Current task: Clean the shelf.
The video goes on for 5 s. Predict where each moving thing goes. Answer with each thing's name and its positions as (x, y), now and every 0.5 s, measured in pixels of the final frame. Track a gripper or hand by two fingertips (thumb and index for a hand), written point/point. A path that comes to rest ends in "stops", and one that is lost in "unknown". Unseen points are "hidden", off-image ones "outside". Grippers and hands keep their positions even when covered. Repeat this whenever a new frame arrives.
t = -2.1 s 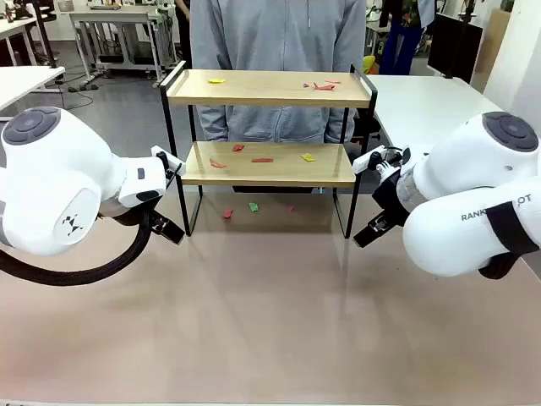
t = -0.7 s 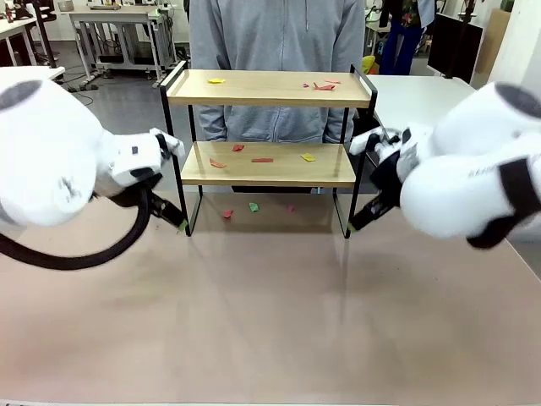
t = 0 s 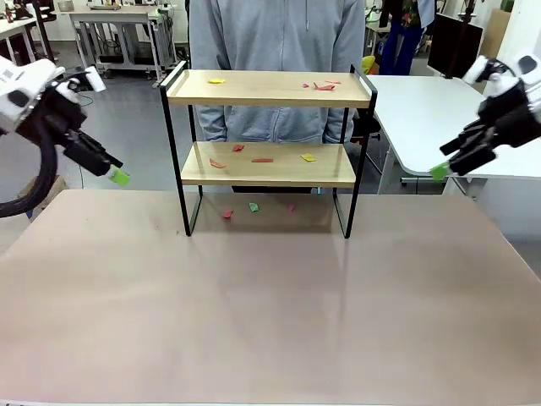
robot's left gripper: (127, 183)/(122, 168) (109, 192)/(114, 172) (108, 194)/(113, 175) (106, 182)/(108, 167) (102, 179)/(106, 162) (97, 182)/(103, 161) (93, 178)/(100, 156) (71, 168)/(81, 145) stops
robot's right gripper: (440, 156)/(430, 175) (450, 161)/(450, 184) (450, 163)/(451, 185) (454, 146)/(454, 166) (457, 150)/(462, 168) (461, 155)/(468, 171) (463, 149)/(471, 164) (466, 140)/(474, 156) stops

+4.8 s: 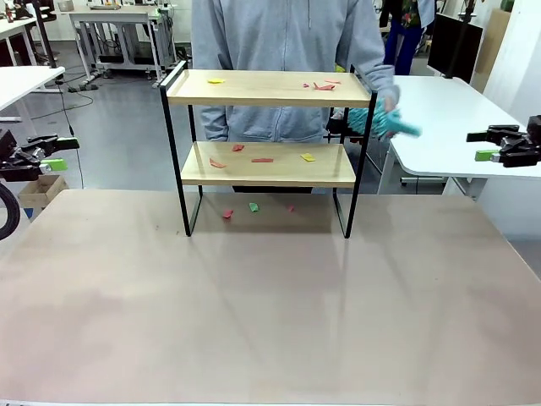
turquoise microfiber duster: (378, 122) (398, 110) (411, 106) (412, 105) (403, 104) (399, 105) (398, 106) stops
hand on the right: (390, 110)/(390, 135) (413, 98)/(410, 127) (426, 94)/(422, 126) (426, 93)/(423, 124) (418, 94)/(415, 124) (413, 96)/(411, 126) (413, 97)/(410, 127) (413, 99)/(410, 130) stops
robot's right gripper: (466, 141)/(474, 156) (466, 141)/(474, 156) (466, 141)/(474, 156) (466, 141)/(475, 156) (496, 107)/(504, 119) (504, 63)/(491, 69) (478, 76)/(449, 82) (477, 76)/(449, 81) (468, 82)/(436, 89) (459, 111)/(423, 119) (456, 130)/(421, 138)

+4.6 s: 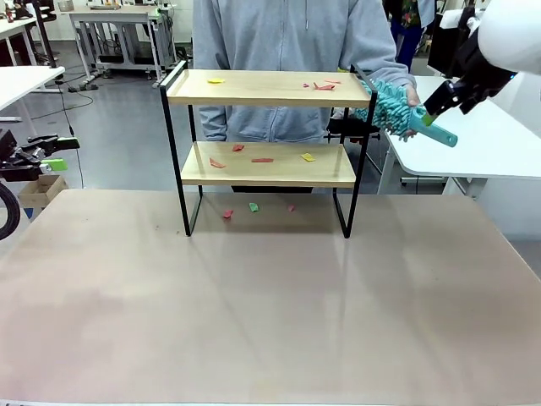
turquoise microfiber duster: (397, 111) (398, 110) (399, 109) (400, 109) (403, 110) (406, 111) (406, 111) (410, 110) (434, 120) (454, 155) (437, 206)
hand on the right: (413, 104)/(409, 134) (413, 103)/(409, 134) (413, 103)/(409, 133) (404, 113)/(402, 140) (382, 141)/(383, 158) (359, 169)/(365, 177) outside outside outside outside outside
robot's right gripper: (460, 116)/(424, 124) (449, 134)/(423, 140) (437, 138)/(428, 140) (438, 136)/(433, 137) (441, 134)/(435, 135) (441, 138)/(435, 139) (441, 138)/(435, 139) (441, 138)/(435, 139) (486, 131)/(480, 133) outside outside

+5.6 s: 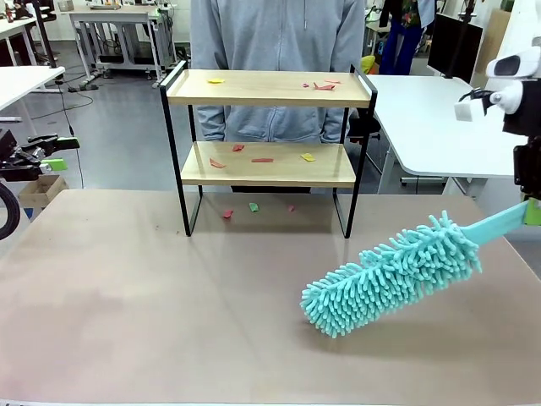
turquoise microfiber duster: (416, 267) (418, 266) (418, 266) (418, 266) (418, 266) (418, 266) (385, 249) (332, 221) (305, 213) (285, 209) (265, 205)
hand on the left: outside outside (281, 159)/(278, 175) (291, 178)/(288, 193) (295, 186)/(292, 201) (295, 186)/(292, 201) outside outside outside outside outside
robot's right gripper: (526, 222)/(531, 225) (528, 221)/(532, 224) (528, 221)/(532, 224) (528, 221)/(532, 224) (528, 221)/(532, 224) (528, 221)/(532, 224) (522, 220)/(526, 223) (448, 203)/(447, 204) (340, 199)/(335, 200) (335, 203)/(329, 203) (315, 210)/(309, 211)

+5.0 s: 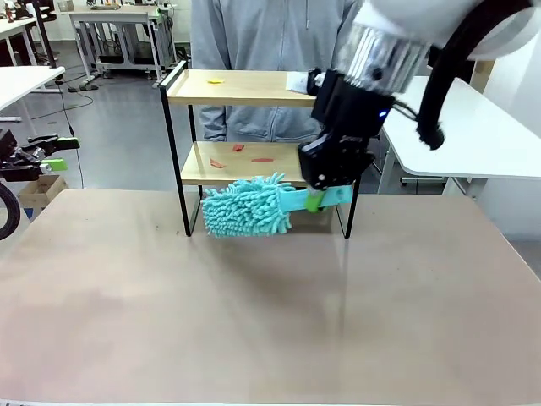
turquoise microfiber duster: (265, 205) (252, 208) (239, 212) (228, 214) (225, 211) (220, 212) (215, 216) (215, 221) (215, 223) (222, 224) (252, 225)
robot's right gripper: (315, 210)/(309, 211) (261, 234)/(254, 234) (236, 242)/(229, 241) (236, 244)/(229, 243) (227, 237)/(220, 237) (216, 234)/(210, 233) (205, 235)/(199, 235) (205, 244)/(199, 244) (204, 246)/(199, 246) (210, 250)/(204, 249) (235, 260)/(230, 260)

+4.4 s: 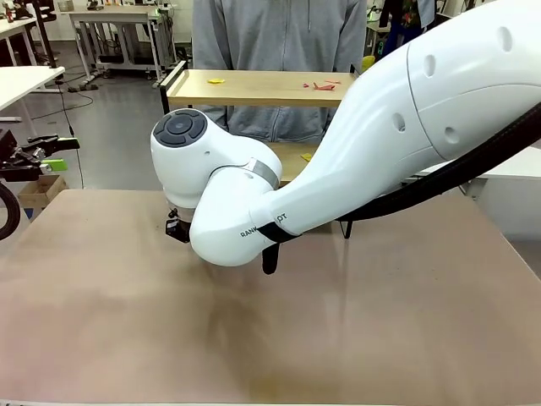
turquoise microfiber duster: (216, 223) (246, 225) (275, 227) (304, 228) (317, 228) (310, 225) (297, 221) (272, 222) (277, 240) (338, 270) (384, 288)
robot's right gripper: (207, 247)/(201, 247) (228, 260)/(223, 259) (269, 261)/(264, 260) (308, 267)/(303, 265) (327, 264)/(321, 262) (322, 256)/(316, 255) (311, 250)/(305, 249) (297, 253)/(291, 254) (333, 267)/(328, 268) (427, 291)/(424, 293) (511, 306)/(509, 311)

